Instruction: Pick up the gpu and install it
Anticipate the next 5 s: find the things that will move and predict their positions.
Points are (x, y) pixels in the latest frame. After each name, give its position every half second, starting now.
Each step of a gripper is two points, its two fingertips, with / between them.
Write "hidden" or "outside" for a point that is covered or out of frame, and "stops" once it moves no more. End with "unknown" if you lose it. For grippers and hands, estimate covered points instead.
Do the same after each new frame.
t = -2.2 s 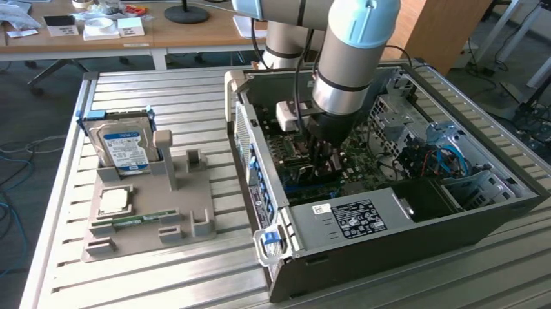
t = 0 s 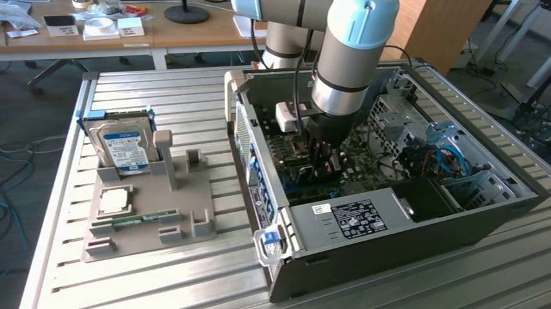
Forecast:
gripper: (311, 172)/(314, 179) (311, 172)/(314, 179) (309, 168)/(316, 183) (308, 164)/(318, 185) (309, 162)/(318, 183) (311, 156)/(320, 177) (313, 149)/(323, 171) (314, 143)/(325, 165) (316, 139)/(327, 161) stops

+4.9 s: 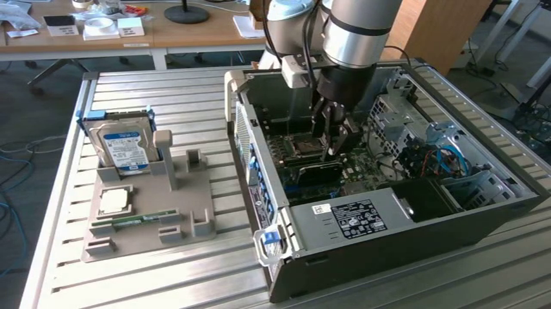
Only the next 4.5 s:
gripper: (316, 138)/(327, 160) (316, 138)/(327, 160) (316, 138)/(327, 160) (317, 140)/(326, 158) (319, 144)/(324, 155) (320, 148)/(322, 152) stops

